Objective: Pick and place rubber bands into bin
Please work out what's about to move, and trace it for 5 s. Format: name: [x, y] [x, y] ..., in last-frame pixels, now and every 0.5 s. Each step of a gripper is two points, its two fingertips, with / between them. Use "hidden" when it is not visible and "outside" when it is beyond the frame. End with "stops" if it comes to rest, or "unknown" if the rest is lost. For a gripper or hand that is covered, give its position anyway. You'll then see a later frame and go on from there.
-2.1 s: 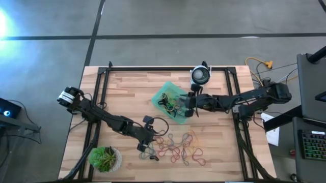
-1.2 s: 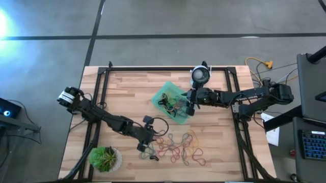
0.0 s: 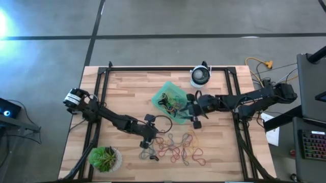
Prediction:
robot's left gripper: [158, 131]/[157, 136] [160, 136]/[158, 141] [159, 139]/[157, 144] [158, 140]/[156, 145] [158, 142]/[157, 144] stops
robot's right gripper: [180, 118]/[179, 113] [186, 130]/[184, 125] stops

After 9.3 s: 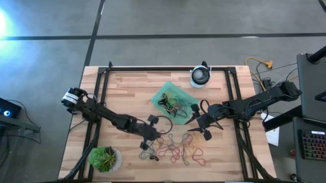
red rubber band: [160, 142] [160, 142] [160, 142] [160, 142] [160, 141] [159, 140] [159, 139] [159, 140] [161, 128] [164, 116] [166, 110]
robot's left gripper: [160, 136]/[160, 136] [158, 140]/[157, 140] [158, 138]/[158, 140] [159, 138]/[158, 140] [159, 138]/[158, 140] [160, 138]/[160, 140] [159, 138]/[159, 138] [161, 140]/[161, 140] [164, 133]/[164, 133] [165, 117]/[165, 117] [169, 93]/[169, 93]

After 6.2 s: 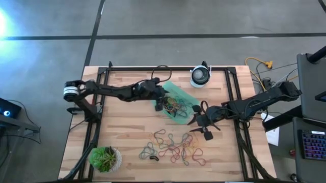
robot's left gripper: [169, 92]/[169, 96] [159, 124]/[158, 127] [156, 136]/[154, 140] stops
robot's right gripper: [190, 131]/[188, 126] [191, 134]/[189, 129] [187, 144]/[185, 139] [185, 145]/[183, 141] [185, 146]/[183, 143] [184, 146]/[183, 143] [183, 146]/[182, 143] [183, 145]/[183, 144] [183, 145]/[183, 145] [186, 150]/[186, 150] [186, 142]/[186, 142]

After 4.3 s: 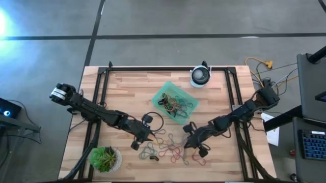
yellow rubber band: [190, 152] [189, 150] [187, 141] [186, 136] [185, 135] [179, 114] [172, 105] stops
gray-green rubber band: [185, 155] [185, 152] [183, 148] stops
robot's right gripper: [184, 148]/[184, 148] [185, 147]/[185, 147] [187, 133]/[187, 133] [188, 133]/[188, 133] [184, 129]/[184, 129] [177, 107]/[177, 107] [169, 99]/[169, 99] [172, 97]/[172, 95] [176, 104]/[176, 99] [185, 129]/[183, 124] [192, 141]/[189, 137]

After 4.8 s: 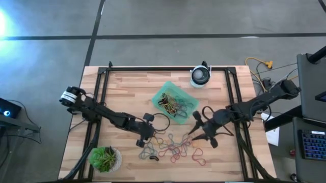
dark gray rubber band: [159, 136] [159, 136] [159, 136] [159, 136] [159, 135] [159, 134] [161, 130] [163, 123] [165, 114] [166, 102] [166, 99]
robot's left gripper: [156, 132]/[155, 135] [158, 133]/[157, 136] [159, 135]/[157, 138] [155, 137]/[155, 138] [157, 135]/[157, 135] [159, 133]/[159, 133] [159, 128]/[159, 128] [163, 122]/[163, 122] [169, 99]/[169, 99] [167, 90]/[167, 90] [167, 88]/[168, 92]

